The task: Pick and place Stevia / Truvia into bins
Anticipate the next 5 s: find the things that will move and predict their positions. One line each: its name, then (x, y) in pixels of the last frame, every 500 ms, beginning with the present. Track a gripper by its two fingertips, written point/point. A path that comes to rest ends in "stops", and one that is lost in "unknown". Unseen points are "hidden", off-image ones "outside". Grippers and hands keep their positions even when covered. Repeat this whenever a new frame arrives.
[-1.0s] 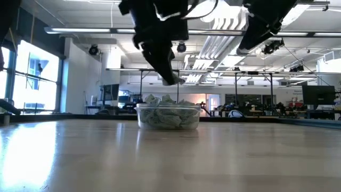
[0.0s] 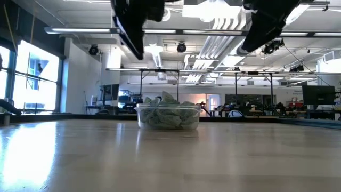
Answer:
robot's left gripper: (142, 60)/(142, 54) (113, 9)/(114, 2) (126, 2)/outside (109, 19)/(107, 13) (99, 42)/(97, 36) (92, 60)/(92, 55) (93, 55)/(92, 50) (92, 62)/(90, 58) (88, 75)/(86, 71) stops
robot's right gripper: (244, 50)/(248, 53) (222, 22)/(223, 33) outside outside/(243, 7) (260, 10)/(251, 34) (266, 28)/(256, 50) (261, 38)/(255, 57) (263, 39)/(255, 53) (264, 41)/(255, 54) stops

